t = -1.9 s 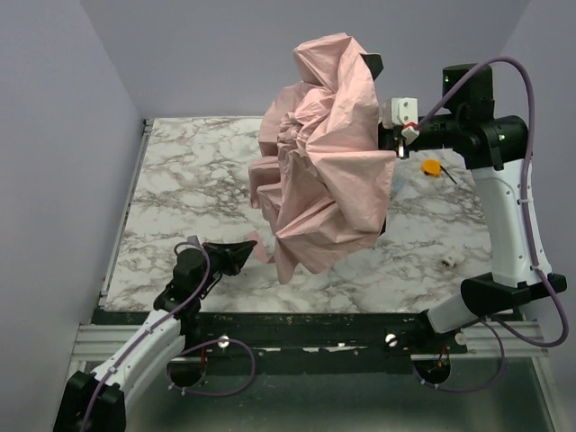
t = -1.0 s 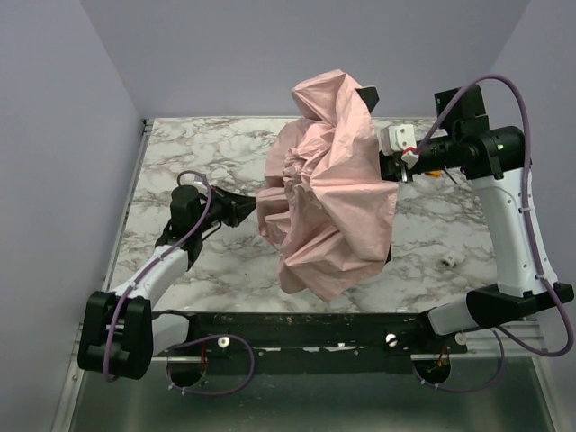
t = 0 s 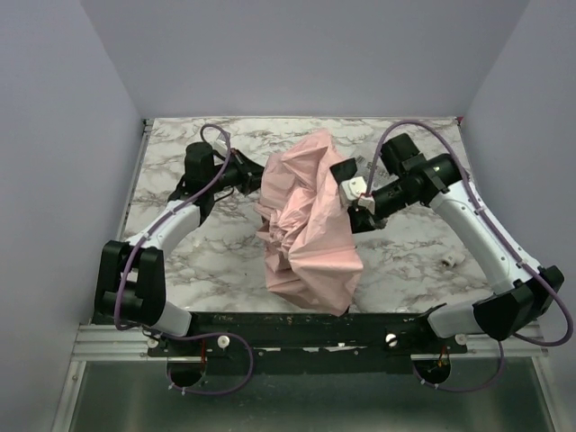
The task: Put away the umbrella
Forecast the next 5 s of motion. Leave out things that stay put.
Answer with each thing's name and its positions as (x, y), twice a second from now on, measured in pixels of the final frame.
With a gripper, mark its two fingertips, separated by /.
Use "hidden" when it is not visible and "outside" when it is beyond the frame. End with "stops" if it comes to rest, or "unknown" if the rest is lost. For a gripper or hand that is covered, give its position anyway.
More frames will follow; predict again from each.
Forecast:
pink folding umbrella: (310, 222) (300, 235) (300, 230) (300, 217) (299, 215) (299, 214) (299, 214) (303, 214) (304, 211) (306, 203) (309, 202)
robot's left gripper: (278, 173)/(278, 173) (290, 171)/(290, 171) (292, 165)/(292, 165) (290, 166)/(290, 166) (296, 164)/(296, 164) (287, 153)/(298, 151) (259, 131)/(276, 160) (286, 209)/(285, 241) (294, 211)/(293, 226) (292, 220)/(292, 223) (294, 217)/(294, 220)
robot's right gripper: (338, 234)/(337, 232) (327, 256)/(327, 254) (326, 263)/(325, 261) (320, 236)/(320, 235) (317, 238)/(317, 237) (317, 235)/(317, 235) (318, 237)/(318, 236) (319, 239)/(319, 238) (321, 240)/(321, 240) (332, 232)/(329, 223) (342, 220)/(341, 210)

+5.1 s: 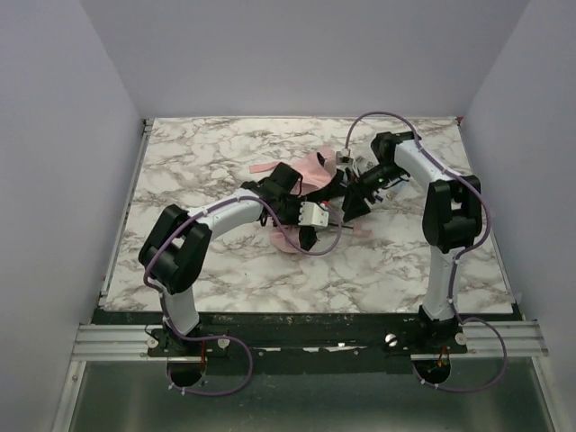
pink folding umbrella: (310, 203) (310, 205) (310, 208) (309, 209) (307, 210) (307, 211) (305, 217) (304, 220) (319, 229) (325, 234) (329, 237)
robot's left gripper: (294, 218)/(293, 221) (297, 216)/(295, 226) (302, 199)/(301, 225) (264, 178)/(279, 203) (230, 186)/(253, 202) (233, 193)/(255, 209) (242, 199)/(260, 223) (251, 202)/(265, 229) (287, 241)/(288, 275) (288, 242)/(302, 270) (301, 238)/(313, 267)
robot's right gripper: (343, 219)/(342, 209) (344, 234)/(339, 211) (341, 229)/(336, 203) (310, 232)/(306, 199) (291, 216)/(300, 187) (298, 219)/(307, 192) (300, 226)/(303, 200) (303, 231)/(305, 212) (313, 241)/(311, 234) (315, 246)/(313, 238) (318, 252)/(315, 244)

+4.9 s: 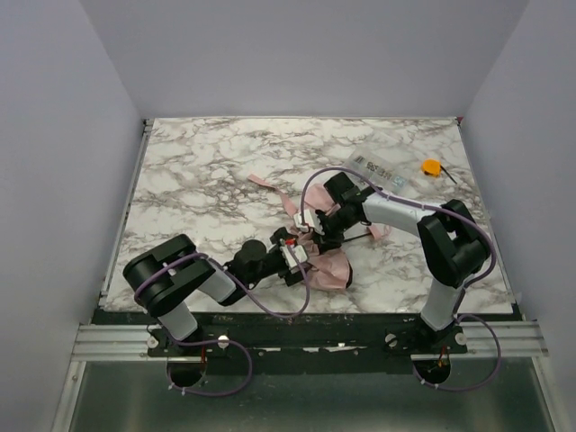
pink folding umbrella: (328, 237) (335, 241) (339, 244) (337, 239) (332, 233) (328, 227) (328, 226) (329, 226) (332, 228) (333, 231) (334, 233)
robot's left gripper: (300, 237)/(312, 266) (312, 251)/(315, 259) (319, 253)/(321, 257) (320, 253)/(322, 256) (318, 250)/(320, 255) (308, 249)/(318, 278) (305, 250)/(316, 281) (311, 242)/(322, 271) (320, 250)/(323, 256) (318, 254)/(321, 259) (319, 255)/(322, 260)
robot's right gripper: (318, 251)/(315, 244) (324, 258)/(319, 243) (333, 250)/(323, 219) (340, 275)/(331, 244) (331, 253)/(329, 246) (331, 252)/(329, 246) (331, 252)/(330, 247) (331, 253)/(330, 247) (334, 256)/(331, 248) (343, 265)/(336, 240) (338, 257)/(331, 225)

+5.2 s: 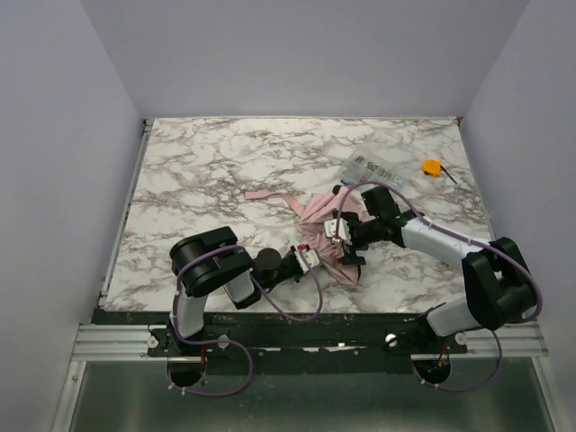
pink folding umbrella: (334, 234) (331, 232) (329, 230) (330, 232) (333, 235) (333, 241) (332, 246) (330, 248) stops
robot's left gripper: (319, 255)/(322, 259) (312, 249)/(321, 264) (281, 233)/(298, 245) (299, 193)/(314, 193) (306, 227)/(314, 227) (309, 243)/(319, 244) (277, 218)/(296, 222) (282, 250)/(298, 278) (282, 233)/(301, 252) (308, 212)/(321, 215) (319, 243)/(322, 243)
robot's right gripper: (338, 261)/(332, 230) (331, 251)/(329, 242) (332, 252)/(329, 243) (332, 252)/(330, 244) (332, 253)/(330, 245) (333, 264)/(330, 256) (332, 267)/(329, 260) stops

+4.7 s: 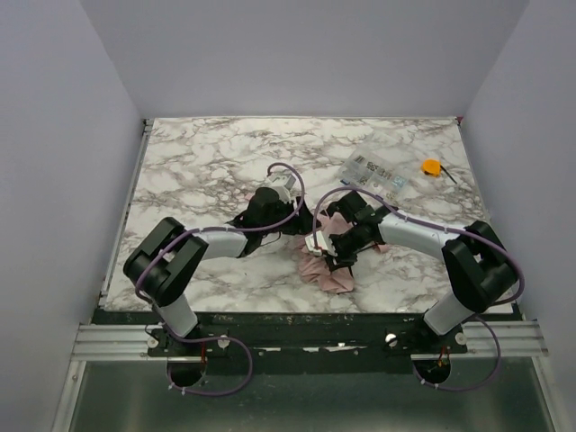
pink folding umbrella: (331, 250) (331, 252) (335, 257) (335, 261) (333, 261) (331, 261) (328, 260) (326, 258) (322, 256) stops
robot's left gripper: (307, 221)/(320, 223) (323, 251)/(326, 252) (323, 252)/(325, 252) (318, 250)/(320, 250) (318, 251)/(320, 250) (317, 250)/(320, 250) (312, 246)/(316, 245) (298, 229)/(307, 228) (279, 241)/(289, 243) (285, 246)/(297, 274) (298, 253)/(310, 283)
robot's right gripper: (330, 269)/(327, 262) (329, 268)/(327, 260) (336, 277)/(330, 260) (339, 274)/(329, 245) (338, 277)/(327, 246) (335, 274)/(325, 244) (333, 275)/(324, 253) (331, 274)/(324, 258) (323, 269)/(318, 256) stops

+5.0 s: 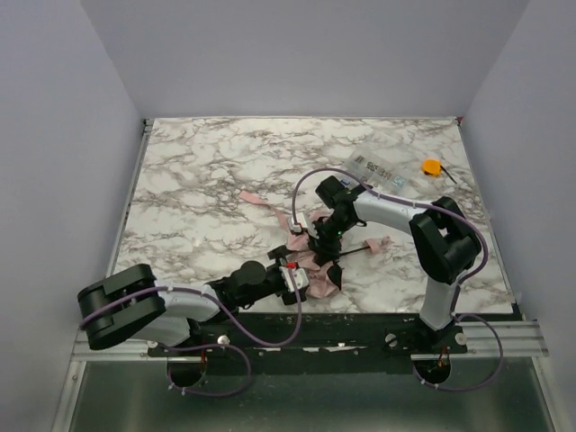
pink folding umbrella: (319, 255) (323, 252) (335, 251) (338, 248) (334, 241) (329, 239) (328, 238) (328, 240) (328, 240) (334, 235) (335, 231)
robot's left gripper: (298, 253)/(310, 283) (310, 254)/(319, 274) (323, 259)/(327, 265) (324, 254)/(328, 259) (324, 253)/(327, 256) (304, 251)/(317, 261) (296, 271)/(308, 297) (304, 247)/(320, 276) (310, 241)/(319, 260) (321, 250)/(325, 257) (321, 248)/(324, 252)
robot's right gripper: (320, 267)/(317, 257) (324, 264)/(321, 255) (342, 243)/(337, 223) (348, 268)/(336, 237) (338, 259)/(329, 233) (333, 254)/(329, 246) (332, 257)/(329, 249) (330, 259)/(328, 253) (330, 259)/(328, 253) (337, 257)/(332, 243) (351, 228)/(346, 197)

